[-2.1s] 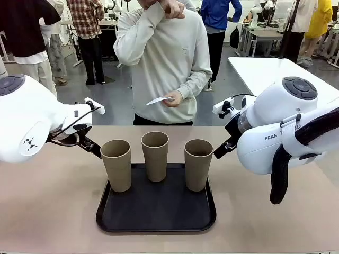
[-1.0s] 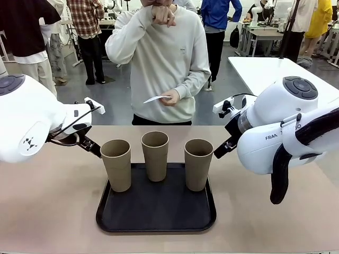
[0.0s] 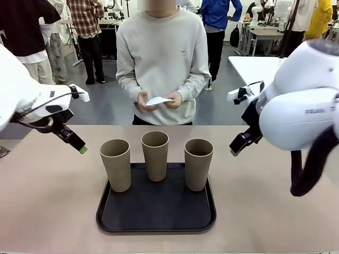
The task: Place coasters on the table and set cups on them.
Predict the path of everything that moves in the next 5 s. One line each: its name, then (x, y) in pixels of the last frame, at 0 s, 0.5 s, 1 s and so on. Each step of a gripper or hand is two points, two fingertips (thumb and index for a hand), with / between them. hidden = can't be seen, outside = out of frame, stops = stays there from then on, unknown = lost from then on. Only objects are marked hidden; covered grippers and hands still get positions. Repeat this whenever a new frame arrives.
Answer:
white scalloped paper coaster: (160, 101) (162, 108) (160, 109) (160, 109) (160, 109) (160, 110) (160, 111) (202, 122) (263, 150) stops
white scalloped paper coaster: (159, 101) (159, 107) (157, 108) (157, 108) (157, 109) (157, 110) (156, 110) (155, 107) (155, 106) (151, 106) (148, 105)
white scalloped paper coaster: (159, 101) (159, 107) (157, 108) (157, 108) (157, 109) (157, 110) (156, 110) (155, 107) (155, 106) (151, 106) (148, 105)
hand on the left: (147, 103)/(157, 107) (155, 105)/(154, 110) (153, 106)/(152, 111) (153, 106)/(152, 111) (153, 107)/(152, 112) (153, 107)/(152, 112) (153, 108)/(151, 112) (150, 106)/(152, 110) (150, 104)/(153, 108) (147, 104)/(150, 108) (143, 104)/(147, 108)
hand on the right: (165, 97)/(164, 103) (166, 105)/(168, 110) (166, 106)/(168, 110) (165, 106)/(167, 111) (166, 107)/(168, 111) (167, 107)/(168, 112) (169, 108)/(168, 112) (209, 119)/(206, 122) (262, 142)/(253, 141) (222, 129)/(217, 129) (183, 115)/(180, 117)
robot's left gripper: (83, 152)/(67, 140) (71, 152)/(53, 140) (68, 129)/(54, 129) (18, 113)/(23, 133) outside stops
robot's right gripper: (255, 142)/(235, 154) (269, 147)/(246, 159) (276, 137)/(255, 135) (330, 146)/(320, 122) outside/(338, 136) outside stops

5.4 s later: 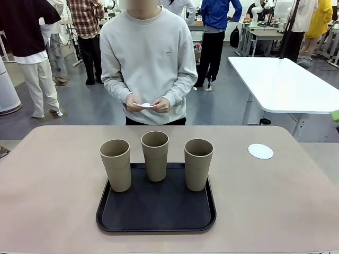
white scalloped paper coaster: (146, 105) (145, 106) (150, 106) (154, 106) stops
white scalloped paper coaster: (146, 105) (145, 106) (150, 106) (154, 106) stops
hand on the left: (140, 104)/(144, 108) (140, 105)/(143, 108) (146, 105)/(148, 108) (149, 105)/(151, 109) stops
hand on the right: (151, 104)/(151, 108) (150, 104)/(150, 108) (155, 104)/(156, 108) (158, 105)/(159, 109) stops
robot's right gripper: (336, 130)/(330, 117) (280, 108)/(278, 108) (265, 111)/(260, 115) (262, 122)/(266, 133) (243, 134)/(255, 152) (235, 132)/(242, 149) (234, 135)/(241, 152) (227, 150)/(234, 168) (221, 154)/(226, 172) (214, 157)/(219, 174) (210, 155)/(215, 172)

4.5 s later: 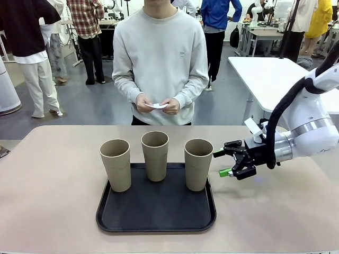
tall brown cup: (198, 164) (198, 164) (198, 164) (198, 164) (198, 164) (198, 164) (199, 159) (201, 152) (212, 107) (213, 103) (269, 95)
robot's right gripper: (214, 157)/(219, 174) (210, 155)/(215, 172) (205, 158)/(210, 174) (201, 161)/(207, 177) (196, 163)/(203, 180) (192, 164)/(199, 180) (190, 170)/(192, 176) (194, 154)/(199, 167) (205, 113)/(207, 122) (207, 109)/(208, 118) (263, 100)/(260, 107)

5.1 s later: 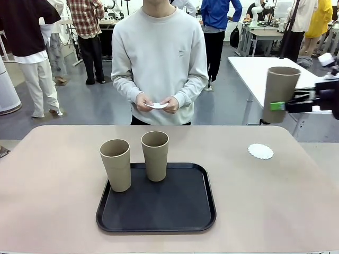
tall brown cup: (280, 94) (300, 94) (301, 94) (293, 101) (283, 110) (273, 119) (270, 123) (269, 126) (267, 131) stops
robot's right gripper: (275, 99)/(272, 106) (296, 100)/(293, 105) (297, 99)/(293, 105) (271, 110)/(268, 117) (270, 119)/(268, 125) (265, 124)/(265, 132) (265, 125)/(265, 132) (263, 127)/(264, 138) (261, 133)/(262, 145) stops

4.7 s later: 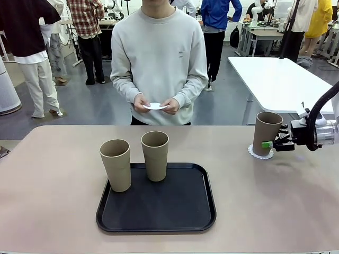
robot's right gripper: (260, 135)/(261, 145) (260, 135)/(262, 144) (261, 134)/(263, 145) (262, 134)/(264, 145) (264, 136)/(266, 147) (272, 140)/(273, 151) (285, 144)/(284, 154) (308, 133)/(301, 142) (313, 117)/(304, 129) (315, 120)/(305, 133) (317, 119)/(306, 131)

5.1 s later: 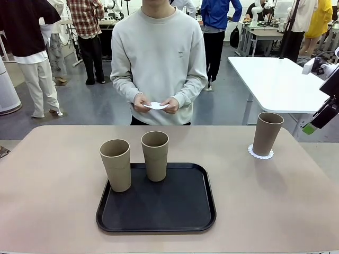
white scalloped paper coaster: (156, 106) (156, 106) (156, 106) (156, 106) (156, 106) (156, 106) (135, 108) (114, 109) (76, 126) (59, 141) (49, 150)
white scalloped paper coaster: (156, 106) (156, 106) (156, 106) (157, 106) (157, 106) (158, 106) (157, 103) (157, 99) (157, 97) (158, 98) (158, 99)
hand on the left: (151, 105)/(151, 109) (151, 105)/(151, 109) (151, 105)/(151, 109) (151, 105)/(151, 109) (151, 105)/(151, 109) (151, 105)/(152, 109) (130, 106)/(131, 111) (109, 108)/(110, 112) (70, 122)/(63, 123) (54, 138)/(47, 137) (44, 147)/(38, 145)
hand on the right: (160, 105)/(163, 109) (160, 105)/(163, 109) (160, 105)/(163, 109) (161, 105)/(163, 109) (162, 105)/(163, 110) (162, 105)/(164, 109) (160, 103)/(160, 106) (158, 100)/(156, 103) (157, 98)/(155, 101) (161, 98)/(155, 102) (163, 98)/(155, 102)
robot's right gripper: (316, 118)/(306, 131) (315, 118)/(305, 131) (324, 121)/(311, 131) outside outside outside outside stops

